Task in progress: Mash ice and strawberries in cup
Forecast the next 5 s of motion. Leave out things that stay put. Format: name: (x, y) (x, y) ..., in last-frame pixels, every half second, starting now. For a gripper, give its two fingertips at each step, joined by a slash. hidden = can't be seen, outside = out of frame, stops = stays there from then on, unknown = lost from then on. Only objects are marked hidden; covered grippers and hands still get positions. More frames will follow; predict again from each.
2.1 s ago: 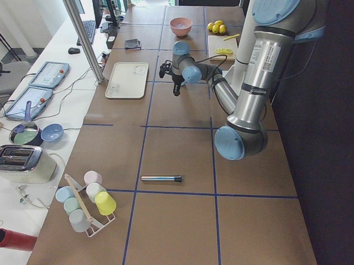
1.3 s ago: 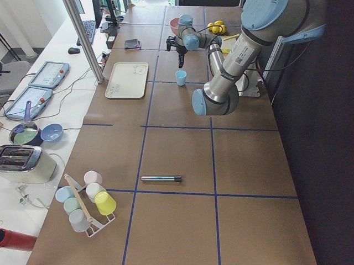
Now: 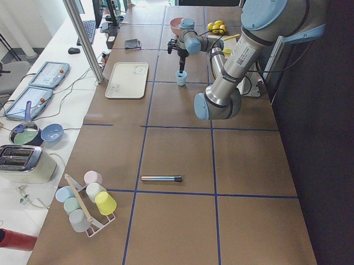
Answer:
steel muddler with black tip: (161, 179) (161, 179) (161, 179) (161, 179) (161, 179) (161, 179) (161, 179) (161, 179) (160, 174) (155, 140) (150, 105)
robot's left gripper: (181, 73)/(182, 64) (161, 93)/(166, 84) (141, 129)/(149, 117) (141, 164)/(149, 149) (141, 181)/(147, 165) (141, 187)/(146, 171) (148, 187)/(152, 171) (150, 186)/(154, 172) (151, 181)/(153, 176) (142, 156)/(144, 152) (135, 105)/(138, 102)

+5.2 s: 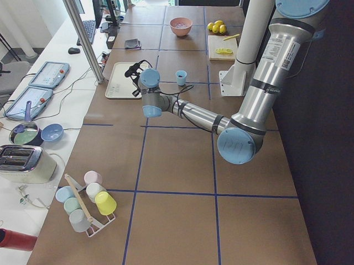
steel muddler with black tip: (148, 95) (162, 71) (173, 55) (175, 56) (177, 58) (180, 60) (181, 62) (181, 62) (178, 56) (177, 50) (178, 50)
robot's left gripper: (139, 92)/(143, 89) (156, 62)/(160, 60) (170, 43)/(174, 42) (172, 45)/(176, 45) (175, 50)/(179, 50) (178, 52)/(182, 52) (179, 56)/(183, 55) (180, 57)/(184, 56) (178, 51)/(182, 50) (173, 43)/(177, 42) (172, 42)/(176, 39)

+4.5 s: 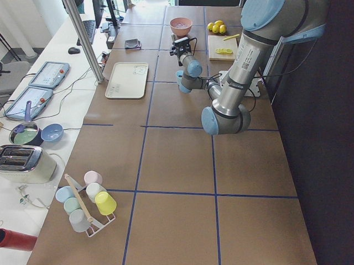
steel muddler with black tip: (176, 50) (178, 50) (177, 56) (170, 75) (163, 104) (156, 139) (158, 163) (163, 182) (163, 182) (165, 181) (166, 181)
robot's left gripper: (173, 44)/(177, 42) (172, 41)/(176, 39) (169, 53)/(172, 51) (162, 75)/(165, 73) (148, 101)/(150, 99) (142, 140)/(143, 136) (150, 169)/(151, 164) (153, 184)/(154, 179) (154, 184)/(154, 179) (157, 182)/(157, 177) (159, 180)/(162, 165)

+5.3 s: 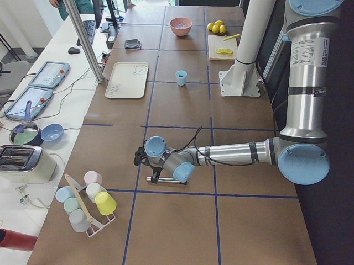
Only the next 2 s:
robot's left gripper: (157, 179)/(162, 163) (149, 180)/(156, 163) (149, 189)/(154, 168) (147, 192)/(153, 172) (147, 198)/(154, 177)

